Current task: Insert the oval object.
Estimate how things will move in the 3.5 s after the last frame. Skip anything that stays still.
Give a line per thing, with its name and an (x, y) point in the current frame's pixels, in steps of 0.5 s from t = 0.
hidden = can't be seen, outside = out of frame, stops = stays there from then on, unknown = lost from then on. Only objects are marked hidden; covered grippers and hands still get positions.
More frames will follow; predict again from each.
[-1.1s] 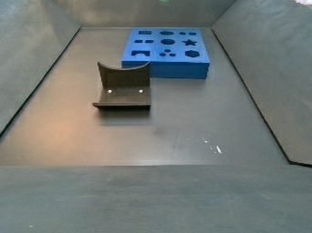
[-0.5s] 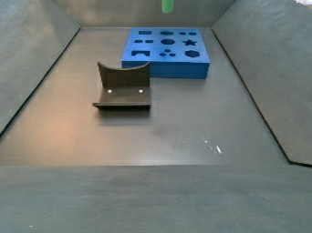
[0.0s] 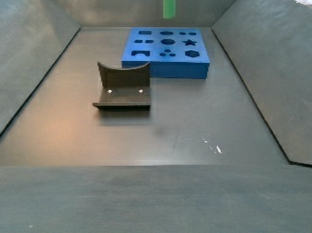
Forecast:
green oval peg: (169, 9) (170, 9) (170, 11) (169, 13) (169, 14) (168, 16) stops

